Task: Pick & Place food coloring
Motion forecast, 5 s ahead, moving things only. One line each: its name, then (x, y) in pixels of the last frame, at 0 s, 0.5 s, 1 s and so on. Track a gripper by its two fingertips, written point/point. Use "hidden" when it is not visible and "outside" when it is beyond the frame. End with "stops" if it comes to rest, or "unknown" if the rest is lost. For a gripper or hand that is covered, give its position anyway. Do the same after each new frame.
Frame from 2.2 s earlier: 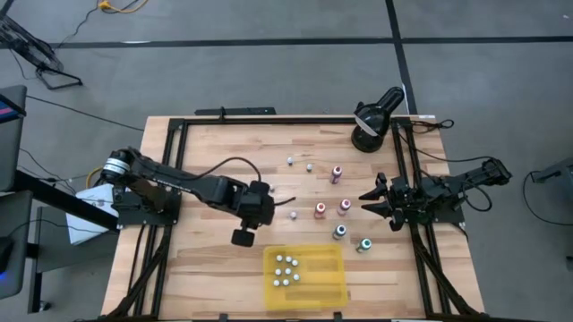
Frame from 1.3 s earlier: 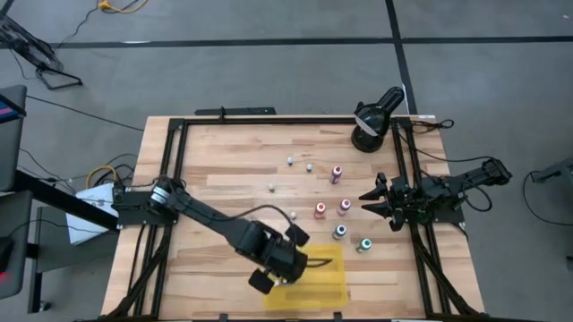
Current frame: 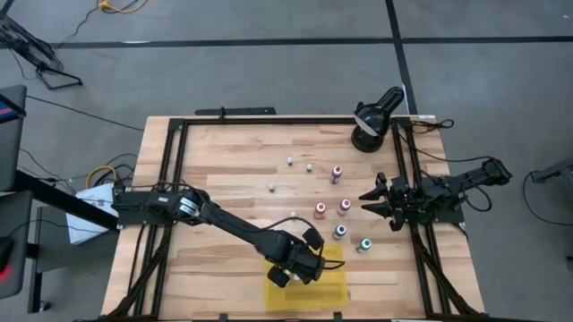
robot's left gripper: (306, 257)/(303, 261) (306, 255)/(302, 259) (285, 264)/(282, 269) (266, 258)/(265, 264) (272, 262)/(272, 267) (278, 258)/(277, 263) (281, 272)/(277, 276) (270, 293)/(265, 296) (283, 296)/(279, 299) (283, 294)/(279, 297) (277, 298)/(272, 301)

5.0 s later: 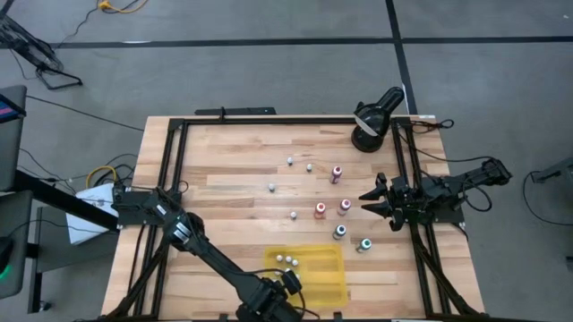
robot's left gripper: (277, 298)/(272, 301) (278, 297)/(274, 300) (279, 297)/(275, 300) (280, 296)/(273, 300) (280, 295)/(272, 300) (282, 295)/(274, 301) (290, 267)/(285, 276) (292, 214)/(288, 223) (275, 189)/(272, 197) (273, 182)/(271, 190) (273, 181)/(272, 188)

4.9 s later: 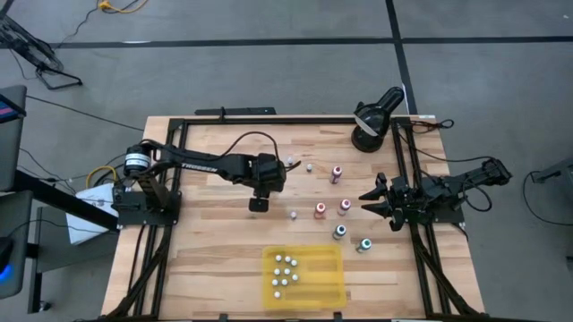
robot's left gripper: (273, 181)/(271, 188) (275, 183)/(273, 190) (275, 184)/(274, 191) (277, 182)/(275, 189) (278, 184)/(276, 191) (276, 184)/(276, 186) (276, 186)/(276, 188) (276, 195)/(276, 197) (273, 195)/(272, 197) (274, 193)/(272, 199) (270, 194)/(268, 200)

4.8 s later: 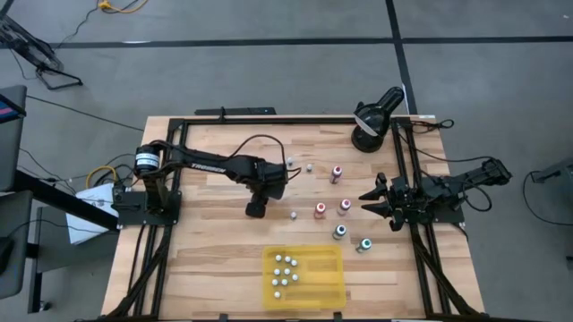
robot's left gripper: (270, 193)/(268, 200) (272, 194)/(270, 201) (271, 194)/(269, 200) (271, 196)/(270, 199) (277, 192)/(276, 196) (278, 214)/(276, 219) (265, 248)/(262, 253) (279, 255)/(277, 260) (294, 285)/(290, 290) (286, 304)/(281, 307) (292, 298)/(287, 301)

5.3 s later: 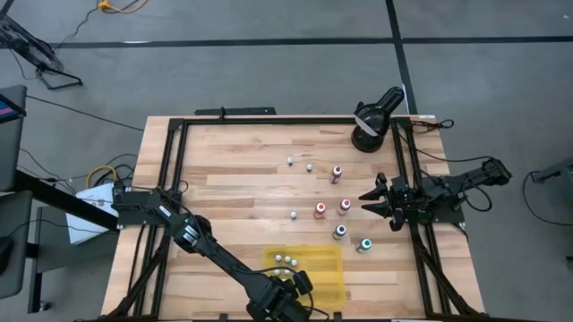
robot's left gripper: (289, 294)/(285, 297) (285, 294)/(281, 297) (287, 294)/(281, 298) (287, 296)/(280, 301) (294, 295)/(287, 300) (307, 271)/(301, 279) (315, 234)/(312, 243) (317, 221)/(314, 230) (314, 188)/(313, 196) (309, 153)/(309, 161) (297, 145)/(297, 153)

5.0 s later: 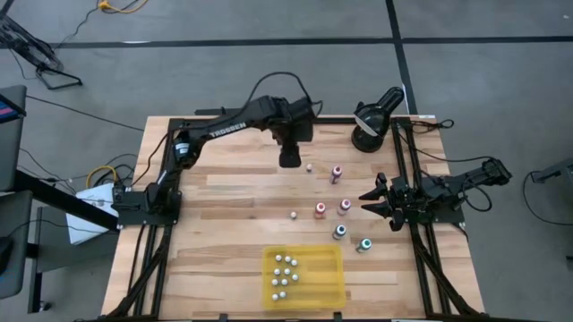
robot's left gripper: (297, 145)/(297, 153) (296, 155)/(295, 162) (289, 153)/(288, 160) (293, 155)/(292, 162) (290, 157)/(290, 164) (291, 161)/(291, 165) (293, 164)/(293, 167) (295, 165)/(294, 169) (290, 209)/(288, 214) (272, 253)/(268, 257) (273, 263)/(269, 267)

